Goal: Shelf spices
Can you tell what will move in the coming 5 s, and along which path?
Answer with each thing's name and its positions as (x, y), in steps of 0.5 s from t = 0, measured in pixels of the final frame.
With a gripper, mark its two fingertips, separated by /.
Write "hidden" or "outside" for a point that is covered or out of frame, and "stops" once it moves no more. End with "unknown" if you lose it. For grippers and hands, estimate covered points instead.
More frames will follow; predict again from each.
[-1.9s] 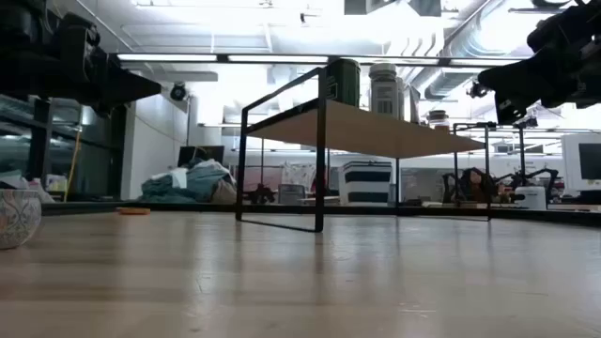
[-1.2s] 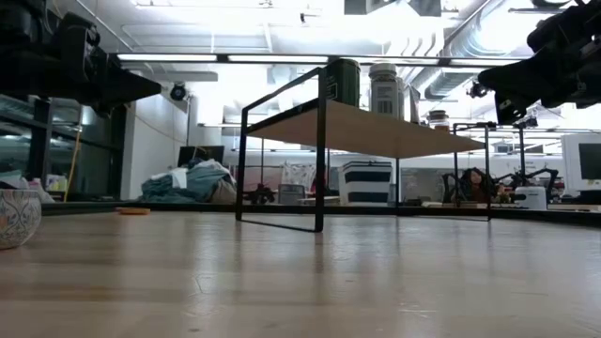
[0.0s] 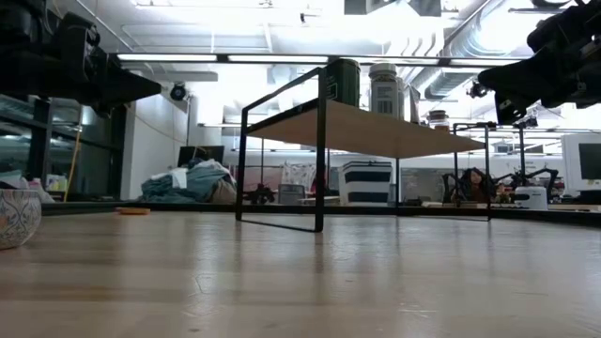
white spice bottle: (383, 92) (383, 92) (383, 92) (383, 92) (383, 92) (383, 92) (383, 92) (382, 91) (381, 91) (378, 90) (371, 89)
robot's left gripper: (162, 89)/(162, 89) (162, 89)/(162, 89) (162, 89)/(162, 89) (162, 89)/(162, 89) (157, 45)/(157, 45) (201, 44)/(201, 43) (240, 127)/(240, 127) (232, 143)/(232, 143) (231, 153)/(231, 153) (231, 163)/(231, 163) (244, 173)/(244, 173)
robot's right gripper: (478, 81)/(478, 81) (478, 81)/(478, 81) (478, 14)/(478, 14) outside outside (431, 8)/(431, 8) (476, 78)/(476, 78) (473, 129)/(473, 129) (478, 106)/(478, 106) (474, 127)/(474, 127) (471, 140)/(471, 140)

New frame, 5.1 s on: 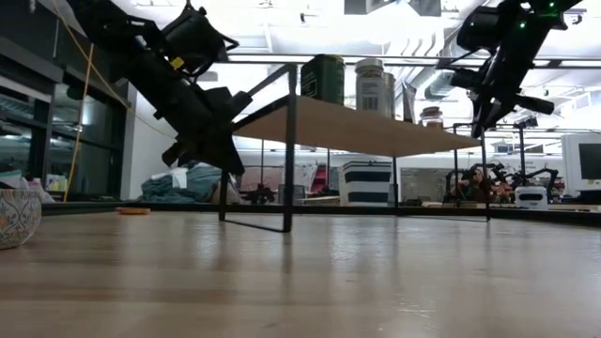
wooden shelf with black metal frame: (353, 143) (353, 144) (346, 146) (340, 147) stops
dark spice pouch: (408, 105) (414, 102) (413, 99) (413, 96) (412, 95) (412, 95) (412, 95) (412, 95) (412, 95) (417, 89) (421, 34)
small glass saffron jar: (431, 120) (433, 116) (424, 111) (421, 108) stops
spice jar with gold lid and label: (381, 100) (377, 98) (364, 95) (359, 94) stops
white spice bottle: (370, 88) (353, 89) (334, 88) (325, 88) stops
robot's left gripper: (243, 173)/(243, 173) (230, 168)/(230, 168) (209, 163)/(209, 163) (201, 164)/(201, 164) (184, 152)/(184, 152) (205, 57)/(206, 55) outside (240, 5)/outside (225, 32)/(232, 16) (218, 52)/(230, 40) (218, 52)/(227, 46)
robot's right gripper: (471, 139)/(471, 139) (480, 132)/(480, 132) (475, 125)/(475, 125) (471, 116)/(471, 116) (490, 119)/(490, 119) (480, 89)/(480, 89) (428, 11)/(430, 17) (405, 41)/(406, 48) (418, 72)/(409, 80) (416, 92)/(413, 95) outside

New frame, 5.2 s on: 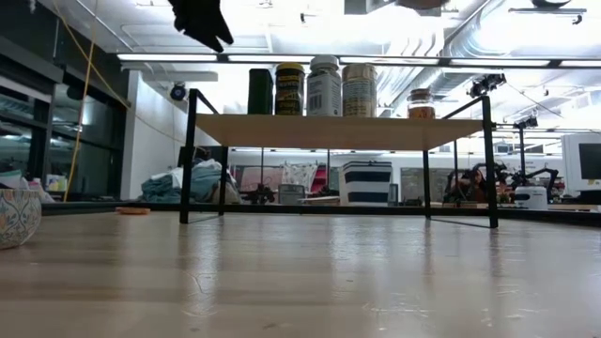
dark spice pouch: (423, 1) (596, 94) (597, 180) (593, 178) stops
small glass saffron jar: (421, 106) (421, 106) (421, 106) (421, 106) (421, 106) (421, 106) (420, 106) (416, 105) (421, 103) (475, 121) (530, 139)
robot's right gripper: outside outside outside outside outside (433, 22)/(445, 43) (406, 81)/(417, 91) (407, 118)/(416, 121) (395, 84)/(401, 90) (457, 4)/(455, 24) (512, 147)/(521, 153)

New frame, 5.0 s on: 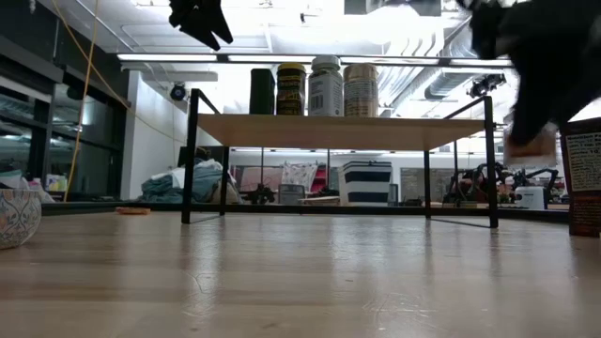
dark spice pouch: (592, 177) (598, 190) (596, 236) stops
small glass saffron jar: (530, 139) (546, 195) (551, 208) stops
robot's right gripper: (512, 147)/(521, 153) (527, 209)/(542, 209) (541, 212)/(565, 214) (429, 29)/(449, 56) (353, 43)/(372, 56) (344, 76)/(360, 83) (357, 58)/(371, 66) (346, 47)/(362, 59) (338, 39)/(354, 55) (351, 49)/(369, 61) (354, 48)/(371, 62)

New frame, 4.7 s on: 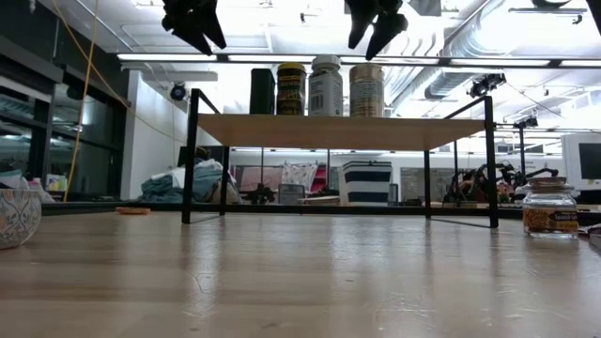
spice jar with gold lid and label: (366, 93) (366, 93) (366, 93) (368, 93) (367, 93) (388, 35) (435, 43) (470, 176) (487, 167) (483, 171) (480, 174)
robot's right gripper: (352, 49)/(367, 60) (355, 47)/(373, 62) (355, 64)/(375, 76) (355, 85)/(375, 93) (361, 86)/(375, 92) (383, 13)/(393, 31) outside/(426, 9) (472, 147)/(464, 152) (470, 115)/(456, 138) (475, 108)/(454, 127) (371, 42)/(388, 72)

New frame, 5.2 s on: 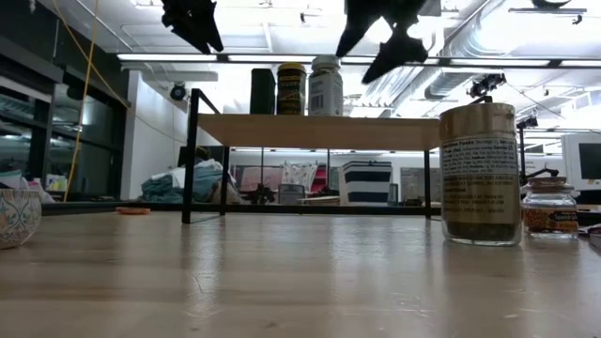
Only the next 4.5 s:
white spice bottle: (326, 87) (326, 87) (356, 62) (408, 21) (469, 117) (489, 166) (499, 182) (504, 182) stops
robot's left gripper: (211, 54)/(222, 51) (210, 54)/(222, 51) (211, 54)/(223, 51) (210, 54)/(222, 51) (209, 53)/(221, 52) (209, 53)/(221, 52) (209, 53)/(221, 52) (209, 53)/(220, 53) (228, 58)/(245, 38) (232, 69)/(267, 52)
robot's right gripper: (338, 59)/(363, 83) (319, 87)/(347, 100) (311, 81)/(328, 91) outside/(403, 18) (457, 92)/(470, 101) (447, 155)/(466, 164) (446, 157)/(469, 169) (455, 93)/(464, 105) (362, 0)/(383, 20) (361, 7)/(381, 23)

